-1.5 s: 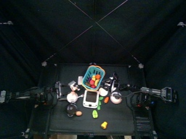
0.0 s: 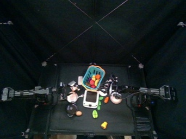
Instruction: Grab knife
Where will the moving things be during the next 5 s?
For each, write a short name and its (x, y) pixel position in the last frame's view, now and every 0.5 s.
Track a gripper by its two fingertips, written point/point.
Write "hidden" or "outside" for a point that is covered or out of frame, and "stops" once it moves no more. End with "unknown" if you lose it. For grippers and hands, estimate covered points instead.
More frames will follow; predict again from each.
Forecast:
red toy knife: (75, 86) (75, 86) (75, 86) (75, 86) (75, 86) (75, 86) (73, 87) (71, 86) (70, 85) (70, 84) (70, 82)
white knife block: (74, 86) (74, 86) (74, 86) (74, 86) (74, 86) (74, 86) (72, 86) (72, 85) (71, 85) stops
left gripper: (73, 86)/(73, 93) (73, 86)/(73, 92) (73, 86)/(73, 92) (73, 87)/(73, 91) (74, 85)/(74, 93) (75, 86)/(75, 92) (74, 88)/(74, 89) (73, 86)/(73, 88) (72, 84)/(72, 86) (71, 83)/(71, 85) (71, 82)/(71, 84)

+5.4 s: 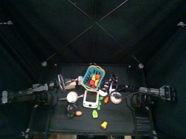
red toy knife: (71, 81) (77, 86) (80, 90) (85, 92) (90, 94) (93, 94) (95, 95) (95, 96) (95, 96) (96, 96) (97, 95)
left gripper: (71, 80)/(72, 82) (76, 83)/(76, 85) (80, 87)/(80, 89) (85, 90)/(84, 92) (90, 91)/(89, 93) (93, 92)/(93, 94) (95, 93)/(95, 95) (96, 93)/(96, 95) (96, 93)/(96, 95) (96, 92)/(95, 96) (95, 91)/(94, 98)
right gripper: (100, 84)/(101, 90) (103, 80)/(104, 88) (103, 85)/(103, 92) (101, 89)/(101, 97) (99, 92)/(100, 100) (98, 93)/(99, 101) (97, 91)/(98, 99) (97, 91)/(97, 97) (97, 93)/(97, 95) (98, 93)/(98, 95) (100, 92)/(100, 94)

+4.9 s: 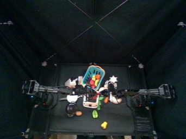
left gripper: (95, 91)/(94, 98) (93, 93)/(92, 100) (93, 94)/(91, 101) (94, 94)/(92, 101) (92, 95)/(91, 101) (89, 96)/(89, 100) (88, 96)/(88, 98) (88, 96)/(88, 97) stops
right gripper: (100, 92)/(100, 94) (101, 92)/(101, 94) (101, 92)/(102, 93) (102, 91)/(102, 93) (102, 92)/(102, 94) (103, 93)/(103, 95) (103, 95)/(104, 97) (102, 96)/(102, 98) (100, 96)/(100, 97) (99, 95)/(100, 98) (100, 94)/(101, 99)

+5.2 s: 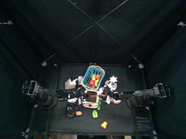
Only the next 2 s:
left gripper: (89, 95)/(89, 97) (89, 95)/(89, 97) (88, 95)/(87, 99) (86, 94)/(85, 101) (86, 93)/(85, 100)
right gripper: (101, 93)/(101, 99) (101, 93)/(102, 99) (101, 97)/(101, 99) stops

